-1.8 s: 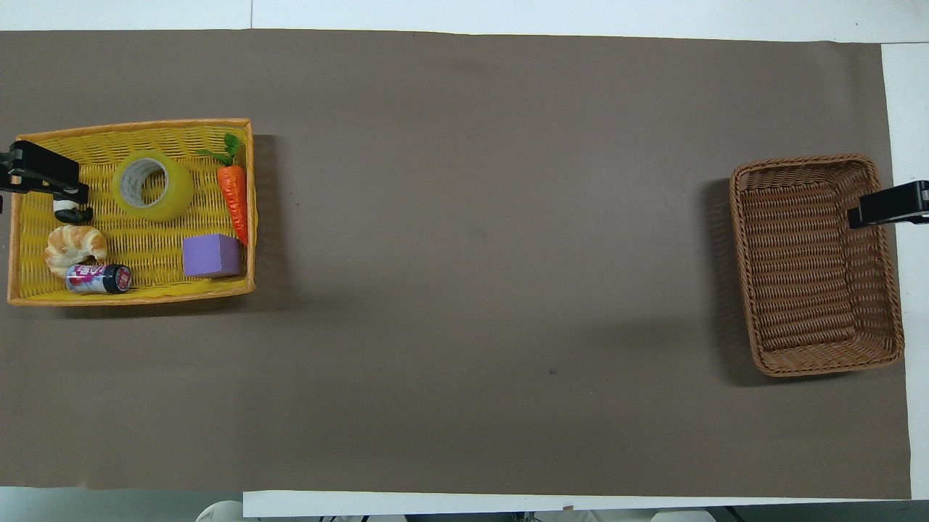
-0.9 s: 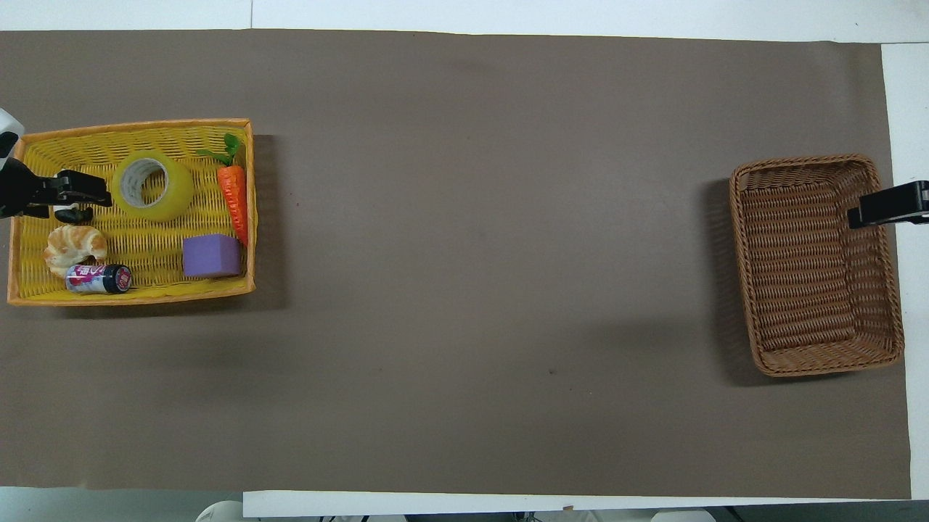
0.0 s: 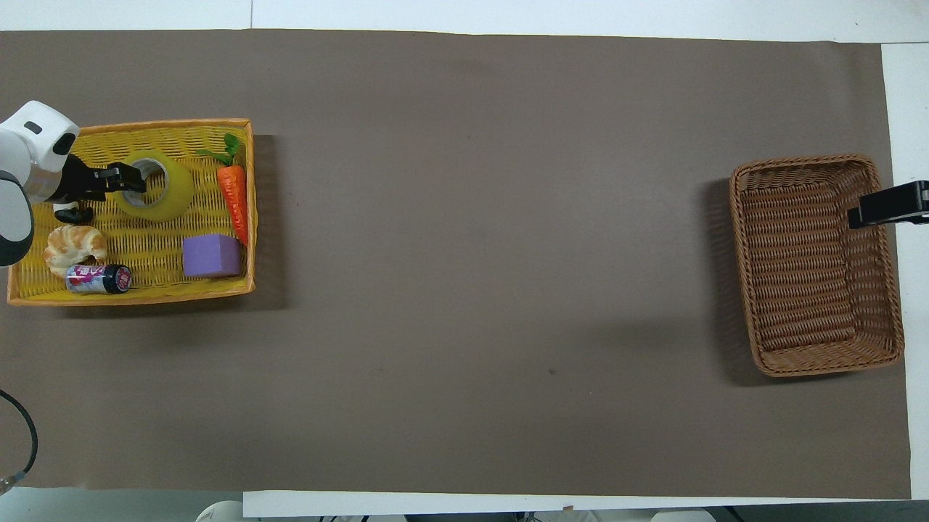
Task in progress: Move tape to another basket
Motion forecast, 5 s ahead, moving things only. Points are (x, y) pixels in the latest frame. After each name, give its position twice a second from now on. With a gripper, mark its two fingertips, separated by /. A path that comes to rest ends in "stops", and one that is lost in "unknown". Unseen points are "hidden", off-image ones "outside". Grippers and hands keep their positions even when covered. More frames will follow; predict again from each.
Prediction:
yellow tape roll: (152, 186) (155, 189) (158, 167) (299, 185) (402, 210) (416, 219) (415, 219) (415, 219) (416, 220) stops
robot's left gripper: (141, 186)/(103, 195) (146, 195)/(125, 200) (135, 176)/(123, 178) (268, 185)/(255, 187) (398, 228)/(384, 230) (394, 226)/(380, 228) (393, 227)/(380, 229) (393, 227)/(380, 229) (394, 228)/(381, 229) stops
robot's right gripper: outside/(853, 219) outside/(853, 219) outside/(853, 219) outside/(853, 219) outside/(853, 219) outside/(853, 219) outside/(852, 222) (813, 206)/(764, 198) (649, 187)/(629, 156) (524, 207)/(498, 175) (480, 234)/(447, 209)

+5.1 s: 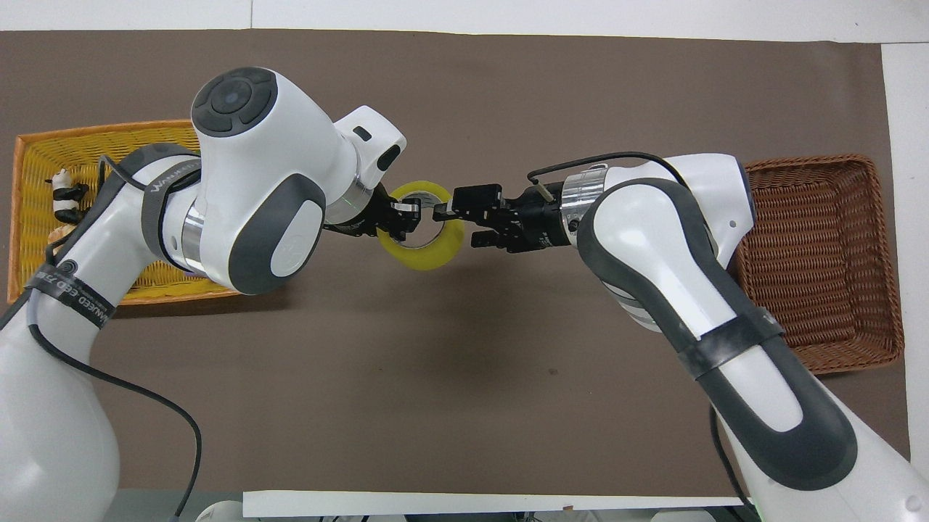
yellow tape roll: (421, 225) (421, 225) (421, 225) (421, 225) (426, 223) (453, 218) (569, 200) (733, 226) (796, 265) (801, 280) (802, 275)
robot's left gripper: (400, 232)/(386, 234) (400, 232)/(386, 233) (400, 232)/(386, 234) (399, 232)/(386, 233) (400, 234)/(377, 237) (334, 196)/(269, 210) (151, 155)/(89, 178) (61, 160)/outside (57, 162)/outside (53, 192)/outside (81, 198)/outside
robot's right gripper: (476, 237)/(443, 212) (472, 245)/(441, 220) (466, 242)/(438, 215) (458, 241)/(441, 223) (456, 241)/(440, 222) (468, 234)/(454, 215) (593, 208)/(578, 191) (794, 245)/(784, 234) (831, 286)/(823, 282) (826, 284)/(817, 281) (835, 276)/(821, 274)

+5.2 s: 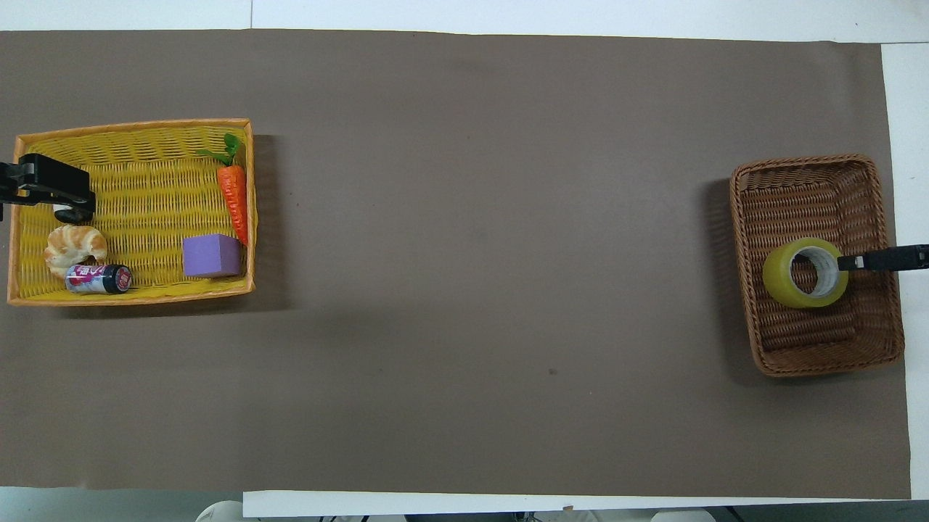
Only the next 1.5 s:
robot's right gripper: (867, 260)/(840, 262) outside/(884, 238) outside/(904, 243) outside/(882, 245)

